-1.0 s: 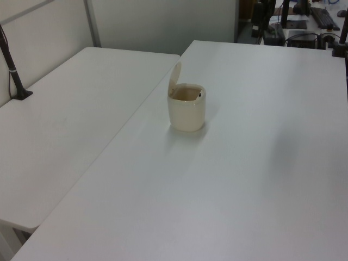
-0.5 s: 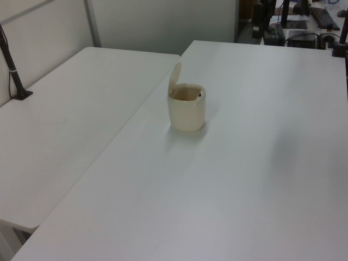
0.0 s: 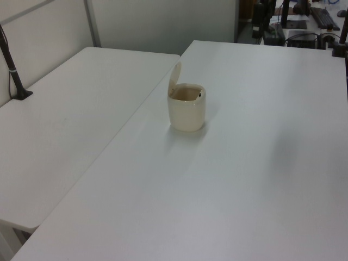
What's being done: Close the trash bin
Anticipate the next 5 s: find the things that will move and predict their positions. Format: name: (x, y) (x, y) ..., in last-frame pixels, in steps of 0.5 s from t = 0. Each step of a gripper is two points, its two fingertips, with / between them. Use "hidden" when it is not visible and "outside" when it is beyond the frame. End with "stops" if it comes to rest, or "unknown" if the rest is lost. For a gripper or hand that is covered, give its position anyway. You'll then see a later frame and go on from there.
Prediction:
gripper: (264, 31)/(256, 38) (262, 25)/(255, 33) (242, 17)/(224, 19) (219, 34)/(196, 25) (181, 32)/(177, 29) (167, 53)/(167, 53) (167, 63)/(167, 63) (171, 67)/(171, 67) (179, 70)/(179, 70) (184, 83)/(184, 83) (189, 96)/(189, 96)

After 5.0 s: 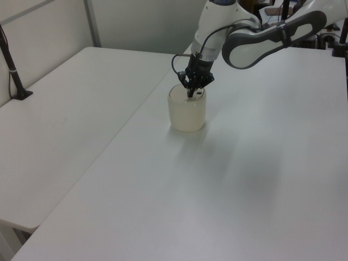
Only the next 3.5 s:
gripper: (189, 96)/(189, 96) (191, 96)/(191, 96) (192, 97)/(192, 97) (192, 96)/(192, 96) (193, 96)/(193, 96) (198, 90)/(197, 90) (204, 73)/(204, 73) (235, 39)/(234, 39)

